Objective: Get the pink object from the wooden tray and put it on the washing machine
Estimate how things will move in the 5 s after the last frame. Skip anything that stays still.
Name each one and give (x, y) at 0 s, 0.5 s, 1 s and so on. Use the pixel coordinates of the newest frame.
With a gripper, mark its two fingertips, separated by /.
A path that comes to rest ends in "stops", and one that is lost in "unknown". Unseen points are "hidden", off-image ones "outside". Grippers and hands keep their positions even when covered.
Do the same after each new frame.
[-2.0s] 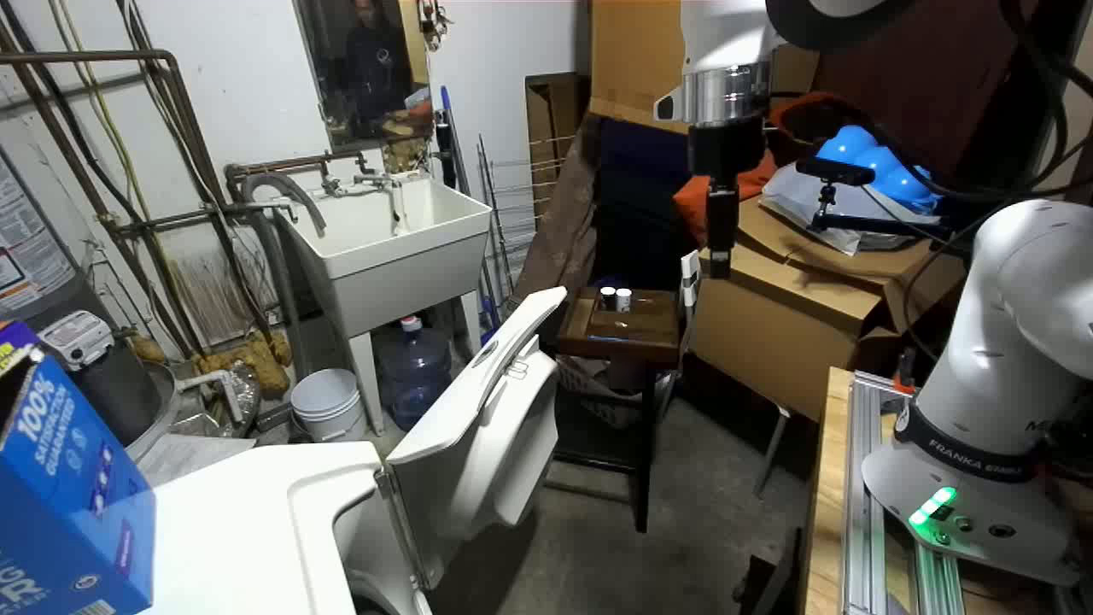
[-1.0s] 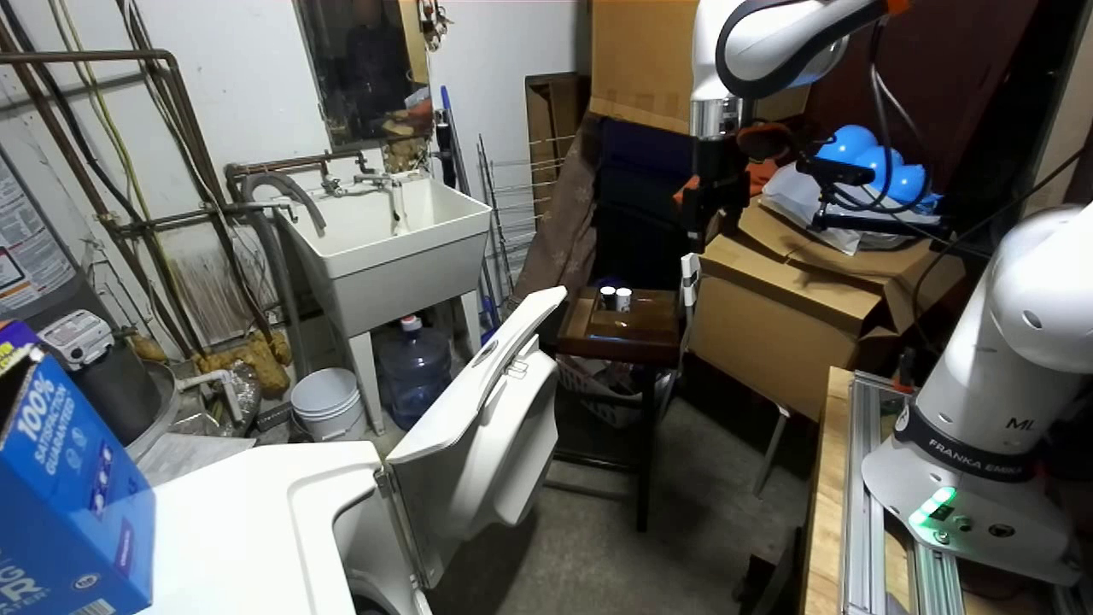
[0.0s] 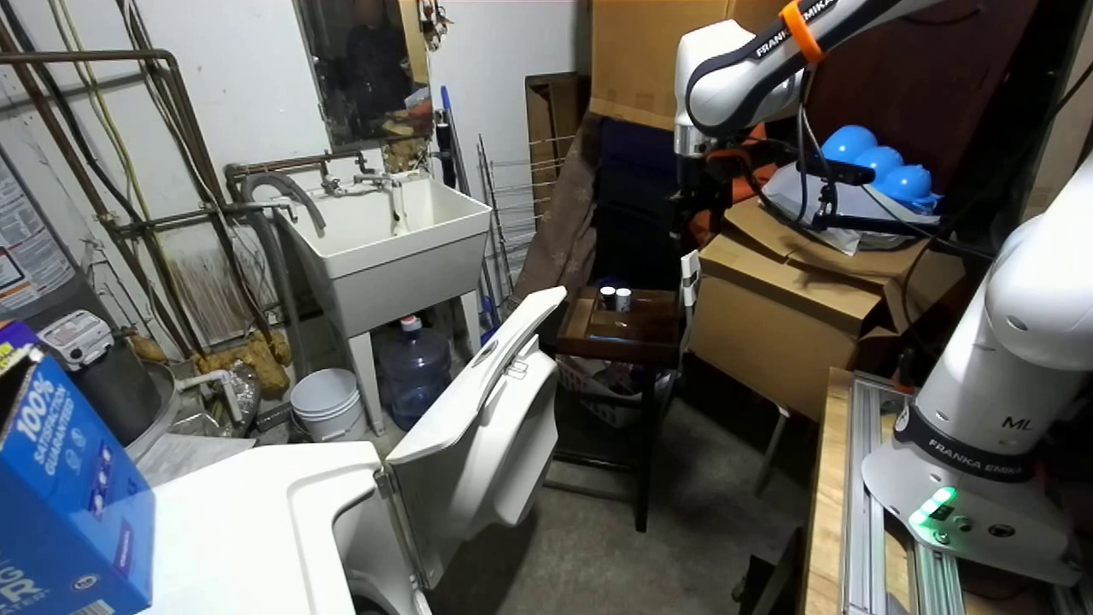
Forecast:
gripper: (713, 233)/(680, 248) (689, 254)/(668, 264) (682, 271)/(659, 281) (662, 265)/(640, 278) (642, 284)/(625, 302) (633, 285)/(619, 304) (622, 302)/(610, 324) (634, 321)/(624, 336) (636, 320)/(626, 333) (620, 327)/(614, 336) (623, 335)/(617, 343)

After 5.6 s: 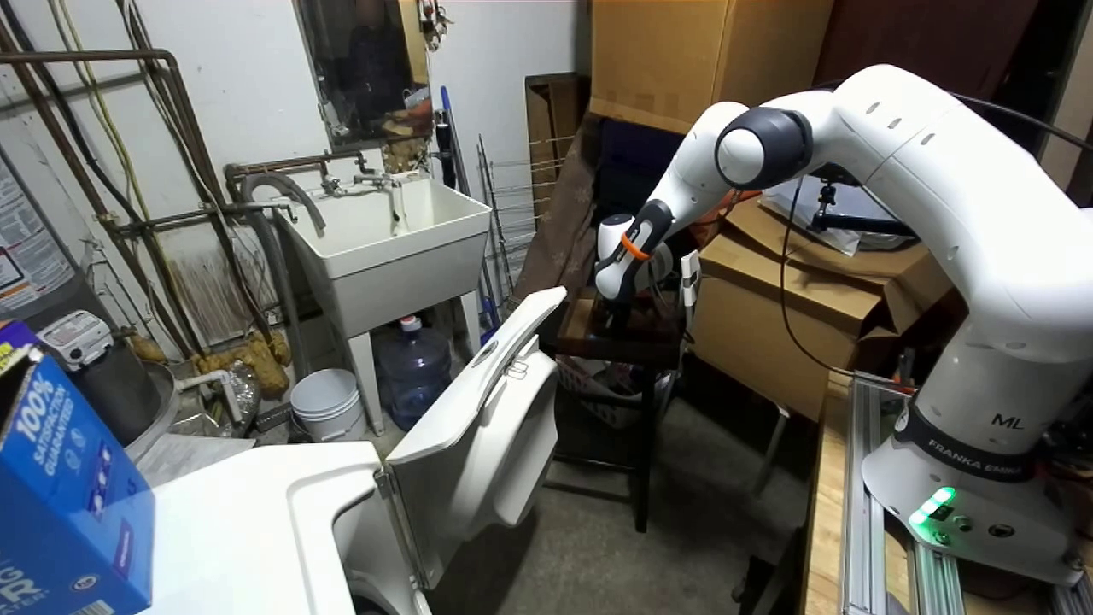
gripper: (621, 337)/(617, 342) (619, 339)/(619, 339) (619, 334)/(614, 343) (614, 334)/(609, 344) (613, 343)/(613, 343) (616, 342)/(616, 342) (620, 338)/(620, 338) (629, 326)/(627, 333) (647, 323)/(643, 337) (650, 331)/(648, 335) (650, 333)/(647, 339)

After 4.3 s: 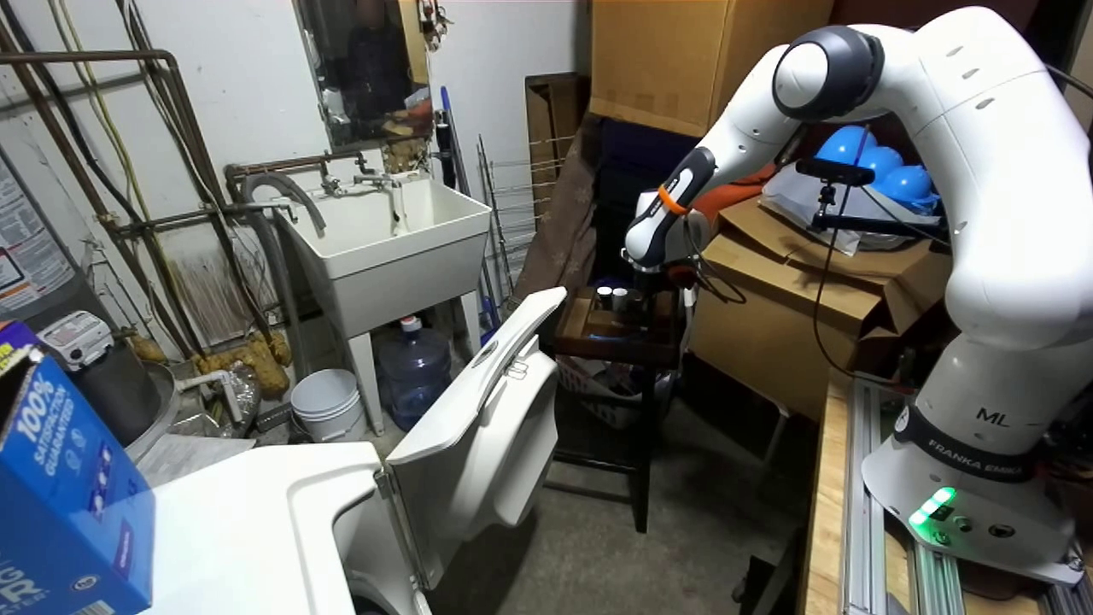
pink plastic utensil: hidden hidden hidden hidden hidden (612, 336) (603, 327) (556, 305) (508, 283) (463, 287) (421, 344)
gripper: (648, 329)/(646, 337) (651, 332)/(649, 337) (648, 333)/(646, 337) (647, 336)/(645, 340) (645, 342)/(644, 345) (643, 346)/(643, 346) (640, 327)/(640, 328) (622, 302)/(622, 302) (565, 270)/(565, 270) (500, 299)/(500, 300) (507, 295)/(508, 296)

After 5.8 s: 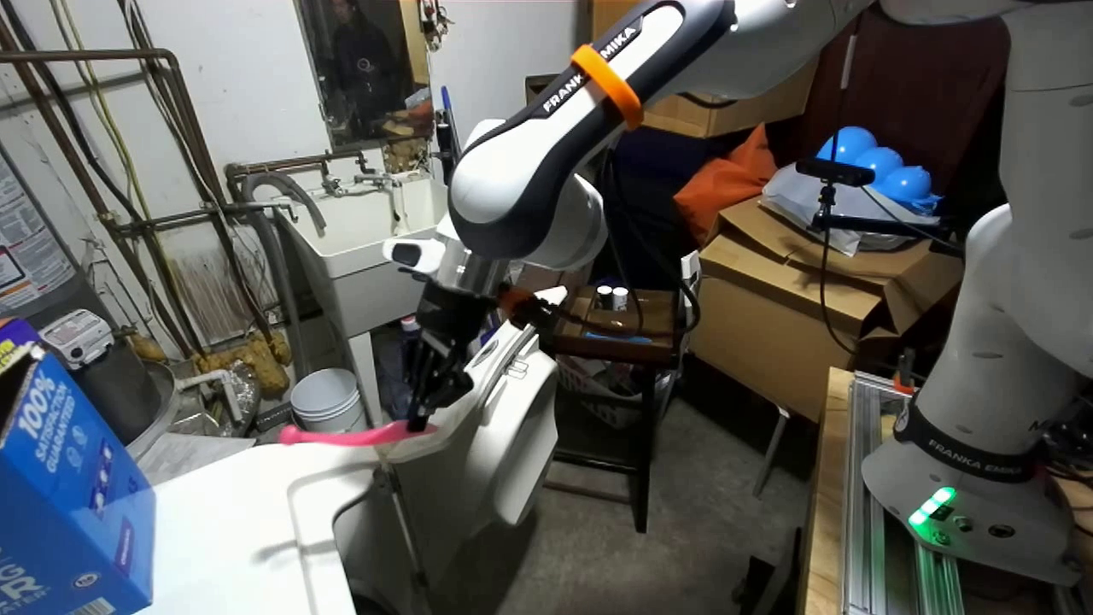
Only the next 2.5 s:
pink plastic utensil: (355, 436) (185, 565) hidden hidden hidden hidden
gripper: (416, 427)/(417, 428) (283, 541)/(284, 544) (258, 600)/(258, 602) (253, 609)/(254, 611) outside (206, 604)/outside

